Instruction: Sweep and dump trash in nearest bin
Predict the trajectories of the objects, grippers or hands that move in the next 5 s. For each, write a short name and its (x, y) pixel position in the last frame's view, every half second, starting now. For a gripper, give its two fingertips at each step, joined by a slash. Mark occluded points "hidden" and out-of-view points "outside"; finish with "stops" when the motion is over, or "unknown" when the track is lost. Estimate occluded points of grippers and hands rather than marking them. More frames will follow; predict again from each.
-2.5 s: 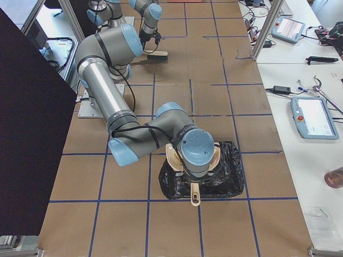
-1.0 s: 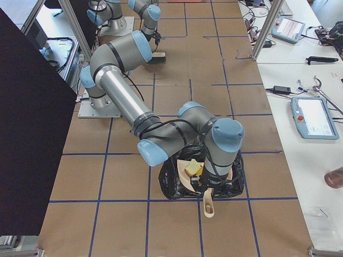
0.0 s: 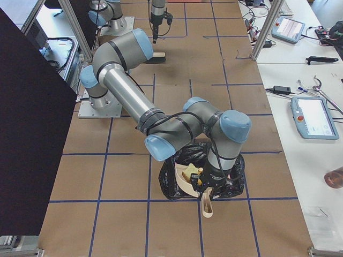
beige dustpan: (203, 183) (203, 184) (203, 182) (203, 180) (201, 177) (199, 173) (192, 158) (190, 129) (196, 101) (201, 83) (206, 66)
yellow-green sponge piece: (190, 171) (190, 172) (191, 169) (193, 167) (194, 165) stops
round yellow food item: (203, 174) (204, 174) (208, 169) (210, 163) (211, 158) stops
robot's left gripper: (161, 26)/(162, 33) (175, 6)/(174, 14) outside outside outside outside outside outside outside stops
robot's right gripper: (202, 199)/(210, 201) (203, 197)/(212, 199) (203, 194)/(212, 196) (205, 189)/(213, 191) (197, 183)/(206, 186) (194, 180)/(203, 183) (183, 154)/(192, 156) (174, 125)/(181, 127) (174, 102)/(180, 104) (181, 82)/(186, 85) (185, 65)/(188, 68)

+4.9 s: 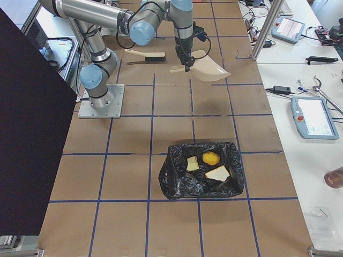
beige dustpan: (205, 68) (207, 58) (210, 50) (209, 52) (209, 53) stops
robot's right gripper: (185, 67)/(188, 70) (188, 55)/(190, 59) (192, 43)/(193, 47) (192, 43)/(193, 46) (194, 50)/(194, 53) (195, 51)/(195, 54) (194, 50)/(194, 53) (194, 50)/(194, 53) (194, 46)/(196, 54) (197, 40)/(199, 49) (193, 40)/(196, 50)

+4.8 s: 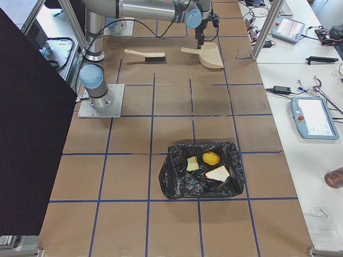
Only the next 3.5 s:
robot's right gripper: (196, 40)/(198, 49) (187, 41)/(190, 52) (177, 41)/(179, 52) (179, 39)/(180, 50) (184, 35)/(186, 46) stops

